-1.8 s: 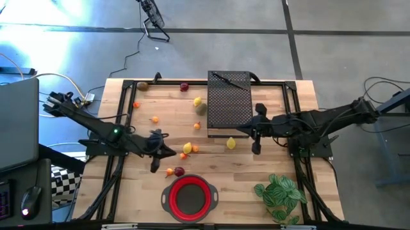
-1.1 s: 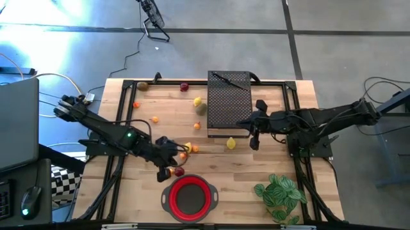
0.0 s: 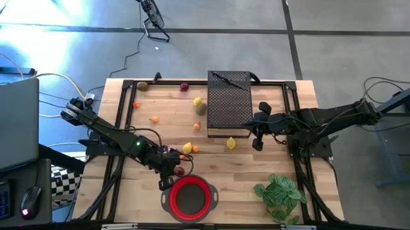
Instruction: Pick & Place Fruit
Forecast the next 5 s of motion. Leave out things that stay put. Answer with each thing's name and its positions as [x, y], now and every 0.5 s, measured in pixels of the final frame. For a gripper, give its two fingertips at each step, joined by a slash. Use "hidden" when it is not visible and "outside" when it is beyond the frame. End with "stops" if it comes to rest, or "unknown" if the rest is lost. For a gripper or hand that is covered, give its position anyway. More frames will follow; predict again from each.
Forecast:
red and gray colander: [190, 199] [190, 199] [190, 199] [190, 199] [190, 199] [190, 199] [189, 199] [189, 199] [188, 198] [187, 194] [185, 185]
robot's left gripper: [174, 173]/[175, 175] [174, 167]/[177, 179] [175, 165]/[178, 178] [178, 168]/[180, 180] [178, 168]/[180, 181] [178, 171]/[180, 184] [183, 174]/[184, 187] [181, 178]/[182, 185] [182, 181]/[182, 182] [185, 183]/[185, 183] [185, 162]/[185, 162]
robot's right gripper: [241, 126]/[241, 126] [243, 127]/[243, 127] [243, 128]/[243, 128] [243, 128]/[243, 128] [243, 128]/[243, 128] [243, 128]/[243, 128] [243, 128]/[243, 128] [243, 128]/[243, 128] [243, 128]/[243, 128] [243, 129]/[243, 129] [247, 136]/[247, 136]

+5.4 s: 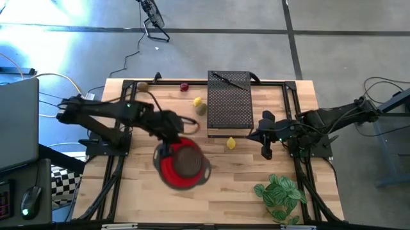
red and gray colander: [183, 163] [195, 117] [200, 98] [200, 76] [199, 67] [198, 71] [197, 76] [198, 78] [198, 77] [199, 75] [201, 73]
robot's left gripper: [182, 140]/[182, 140] [185, 96]/[185, 97] [184, 82]/[184, 82] [179, 62]/[179, 62] [179, 55]/[179, 55] [178, 58]/[178, 58] [177, 61]/[178, 61] [180, 64]/[180, 64] stops
robot's right gripper: [247, 138]/[247, 138] [244, 137]/[244, 137] [231, 132]/[231, 132] [228, 110]/[228, 110] [221, 110]/[221, 110] [212, 107]/[212, 107] [209, 105]/[209, 104] [210, 100]/[209, 94] [208, 97]/[206, 93] [207, 94]/[207, 91] [206, 94]/[206, 93]

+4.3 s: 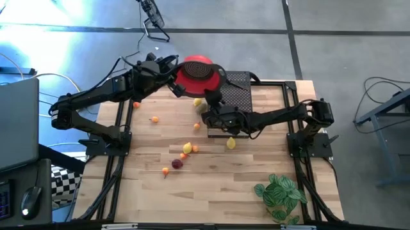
red and gray colander: [199, 76] [201, 74] [203, 72] [206, 70] [217, 66] [239, 59] [242, 64] [235, 78] [230, 88] [230, 92] [231, 93]
robot's left gripper: [181, 65]/[181, 65] [181, 66]/[181, 66] [180, 62]/[183, 66] [174, 51]/[182, 61] [158, 54]/[166, 63] [159, 57]/[167, 66] [159, 58]/[167, 67] stops
robot's right gripper: [209, 93]/[208, 90] [206, 94]/[206, 94] [208, 92]/[208, 92] [210, 90]/[210, 89] [217, 87]/[217, 86] [233, 82]/[234, 82] [238, 90]/[239, 90] [235, 97]/[235, 97] [227, 107]/[227, 106] [228, 110]/[228, 109] [227, 111]/[227, 111]

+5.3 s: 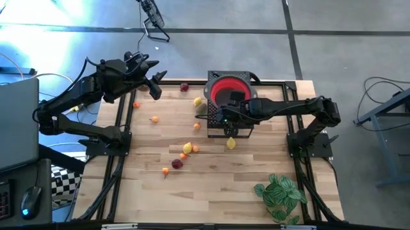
robot's left gripper: [159, 61]/[167, 70] [159, 61]/[166, 70] [159, 61]/[166, 70] [159, 62]/[166, 70] [159, 65]/[165, 72] [163, 91]/[163, 92] [161, 113]/[162, 113] [170, 130]/[170, 130] stops
robot's right gripper: [227, 112]/[227, 112] [226, 115]/[226, 111] [223, 115]/[224, 108] [222, 120]/[224, 114] [225, 122]/[225, 122] [228, 132]/[228, 132] [233, 139]/[233, 139] [230, 148]/[230, 148] [224, 150]/[224, 150] stops

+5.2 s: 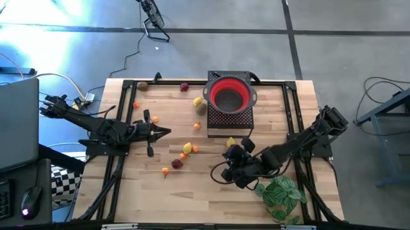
robot's right gripper: [224, 155]/[224, 155] [217, 155]/[217, 155] [216, 143]/[216, 143] [228, 150]/[228, 150] [231, 164]/[231, 164] [231, 152]/[231, 152] [229, 153]/[229, 153] [227, 152]/[227, 152] [236, 154]/[236, 154] [232, 149]/[237, 149] [227, 146]/[239, 146]

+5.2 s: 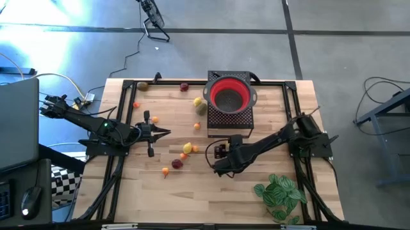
yellow lemon: [231, 143] [231, 143] [231, 143] [231, 143] [231, 143] hidden hidden [220, 142] [216, 117] [220, 93] [223, 89]
robot's right gripper: [226, 145]/[238, 145] [225, 144]/[238, 144] [225, 143]/[237, 143] [226, 142]/[237, 142] [227, 142]/[235, 142] [228, 145]/[236, 145] [225, 150]/[233, 149] [216, 143]/[223, 141] [212, 119]/[218, 115] [216, 96]/[222, 92] [222, 89]/[228, 85]

